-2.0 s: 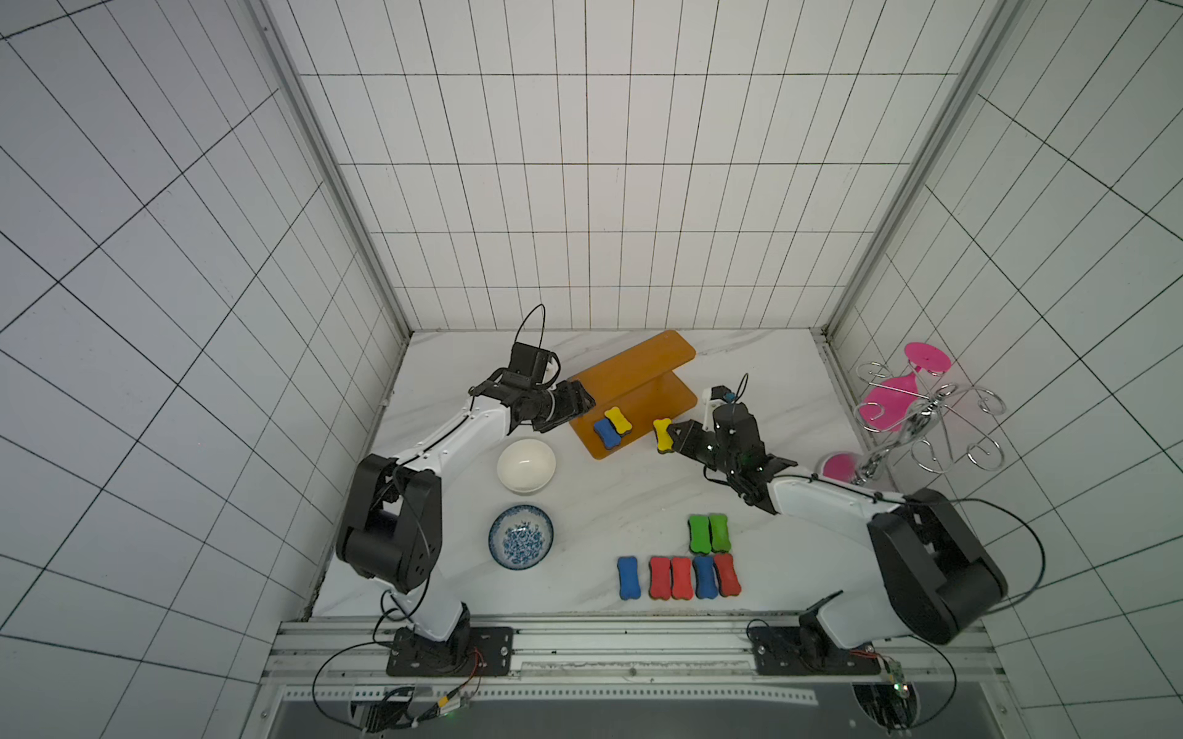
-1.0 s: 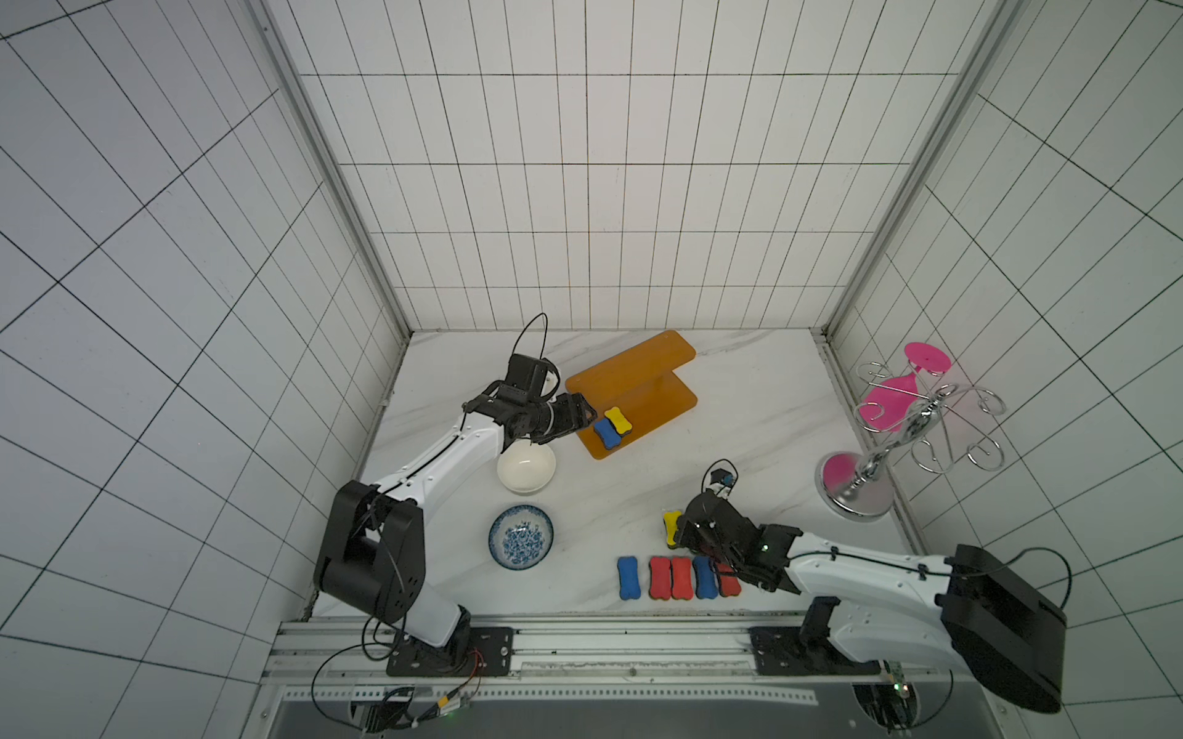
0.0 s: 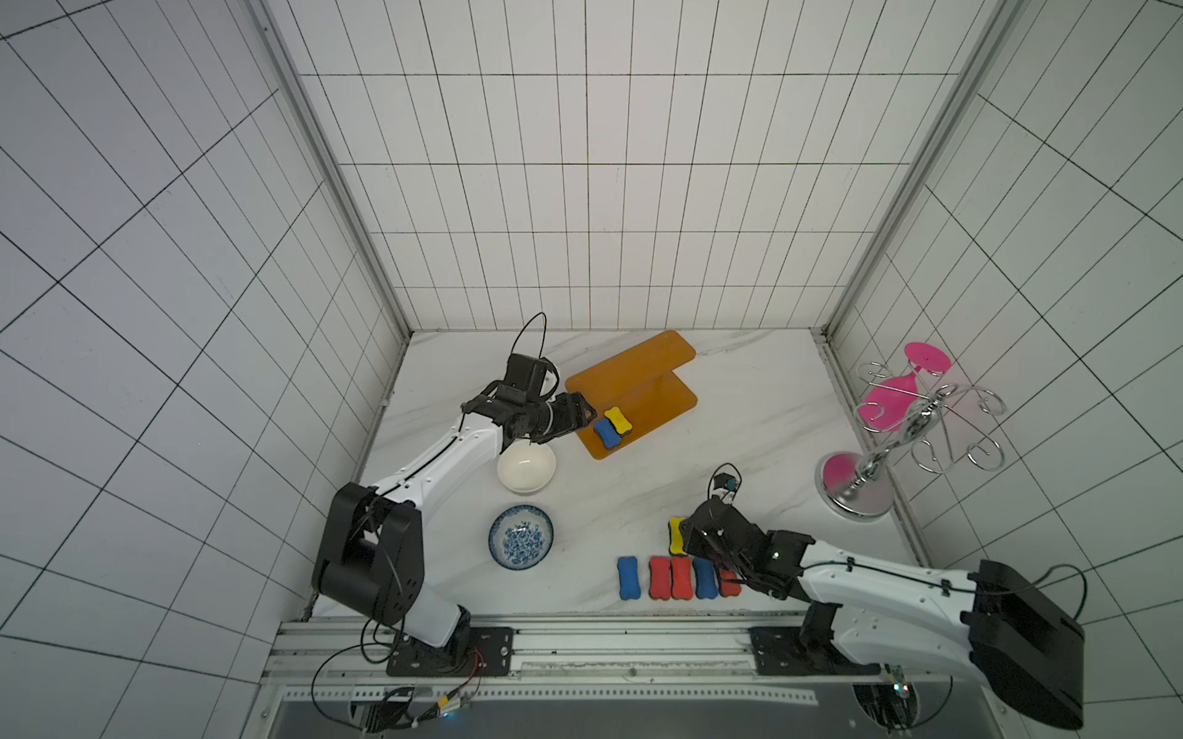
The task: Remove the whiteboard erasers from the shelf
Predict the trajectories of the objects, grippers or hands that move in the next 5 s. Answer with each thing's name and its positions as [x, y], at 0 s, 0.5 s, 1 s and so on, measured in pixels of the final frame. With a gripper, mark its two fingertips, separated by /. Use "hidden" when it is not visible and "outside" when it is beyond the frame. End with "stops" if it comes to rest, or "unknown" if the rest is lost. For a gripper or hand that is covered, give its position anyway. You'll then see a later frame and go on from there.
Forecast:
yellow whiteboard eraser: [617, 419] [617, 419] [617, 419] [617, 419] [617, 418] [628, 419] [649, 430] [653, 509] [657, 531] stops
robot's left gripper: [568, 426]/[595, 415] [561, 398]/[586, 386] [563, 404]/[588, 392] [565, 404]/[589, 392] [565, 404]/[589, 392] [565, 404]/[588, 391] [561, 405]/[586, 392] [554, 430]/[580, 418] stops
robot's right gripper: [680, 526]/[689, 529] [660, 447]/[669, 450] [636, 403]/[644, 408] [624, 411]/[632, 415] [619, 412]/[627, 416] [635, 413]/[636, 413] [654, 425]/[655, 425] [660, 517]/[661, 517] [666, 525]/[667, 525] stops

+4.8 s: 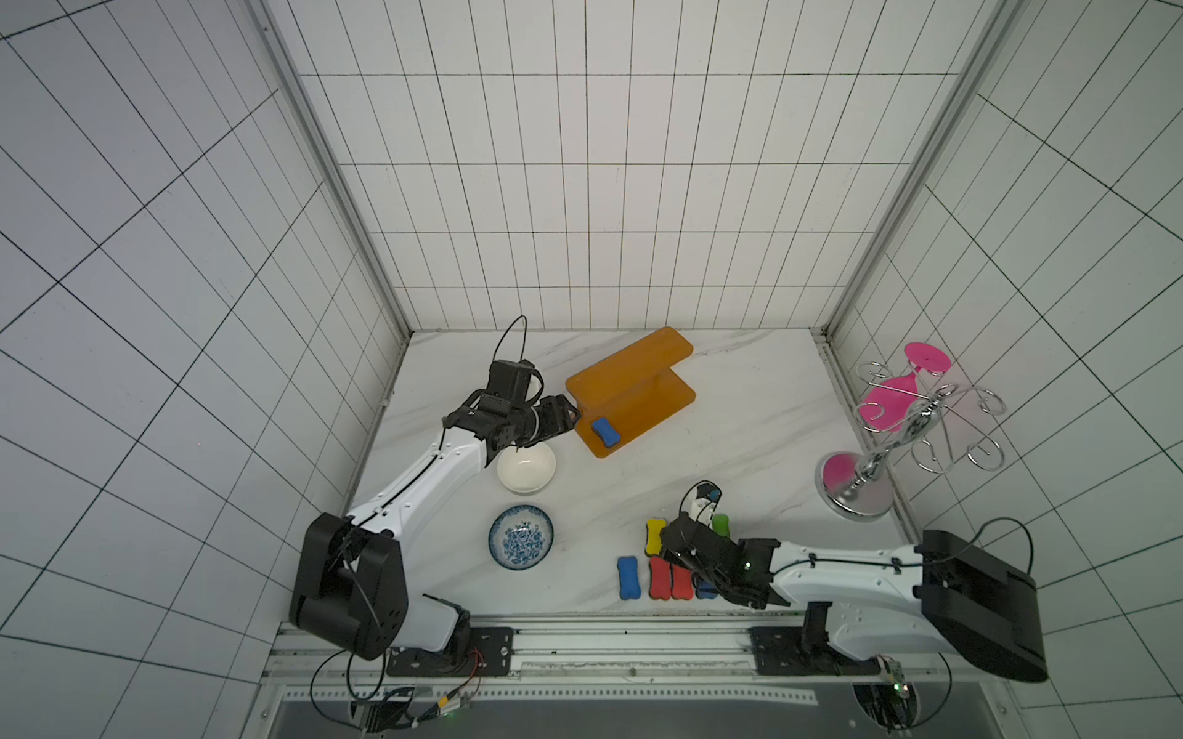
robot's left gripper: [553, 426]/[579, 415] [553, 425]/[579, 414] [553, 425]/[579, 414] [553, 425]/[579, 414] [553, 425]/[579, 413] [556, 402]/[584, 389] stops
robot's right gripper: [662, 531]/[668, 534] [658, 525]/[663, 526] [640, 533]/[643, 533] [642, 537]/[644, 537] [637, 538]/[643, 536] [633, 437]/[639, 438] [621, 415]/[627, 418] [607, 420]/[615, 423] [607, 426]/[608, 426] [616, 431]/[617, 431] [621, 436]/[622, 436]

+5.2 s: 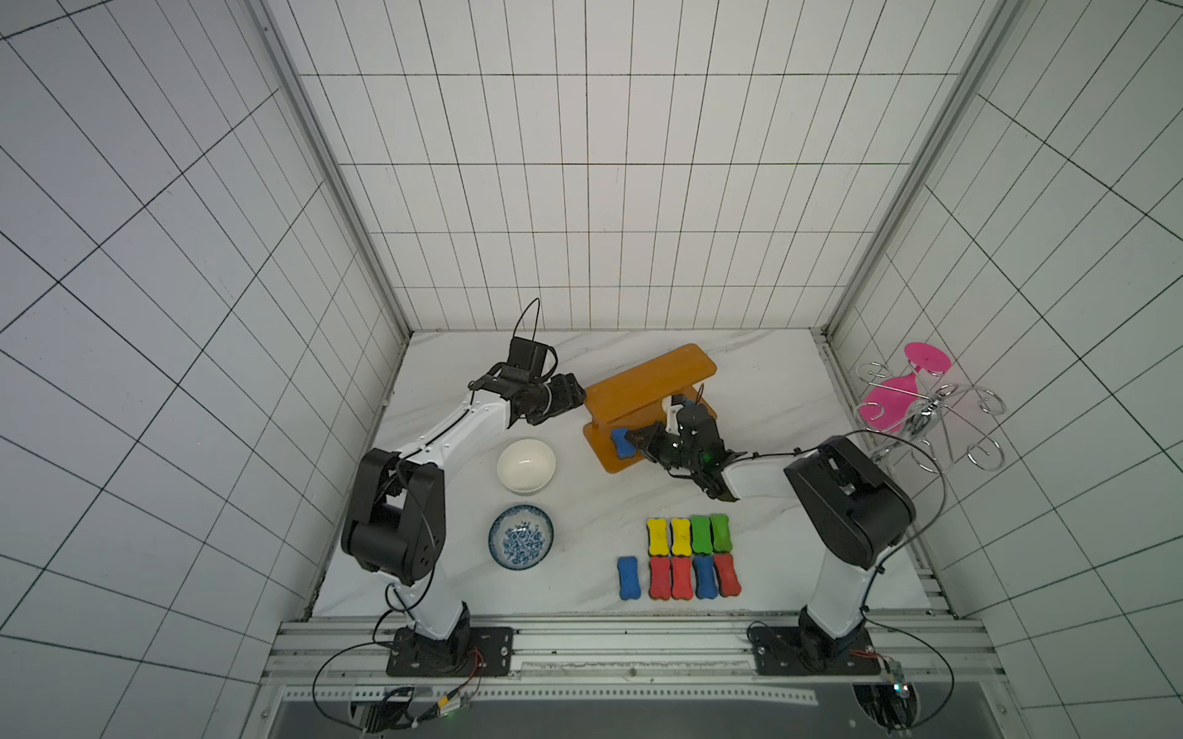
blue whiteboard eraser: [623, 442] [623, 508] [630, 525] [634, 531] [635, 532] [629, 532] stops
robot's left gripper: [557, 408]/[585, 395] [549, 414]/[578, 401] [542, 423]/[572, 411] [536, 424]/[566, 412] [533, 427]/[562, 414] [533, 427]/[562, 414] [533, 427]/[562, 414] [532, 427]/[562, 414] [511, 422]/[551, 410] [432, 426]/[477, 414] [441, 436]/[486, 429]
robot's right gripper: [626, 434]/[627, 435] [630, 496]/[631, 497] [636, 517]/[637, 517] [639, 522]/[641, 523] [641, 525]/[645, 526] [635, 524]/[638, 525] [629, 526]/[631, 526] [628, 526]/[636, 528] [634, 500]/[652, 500] [718, 433]/[770, 425] [780, 437]/[830, 445]

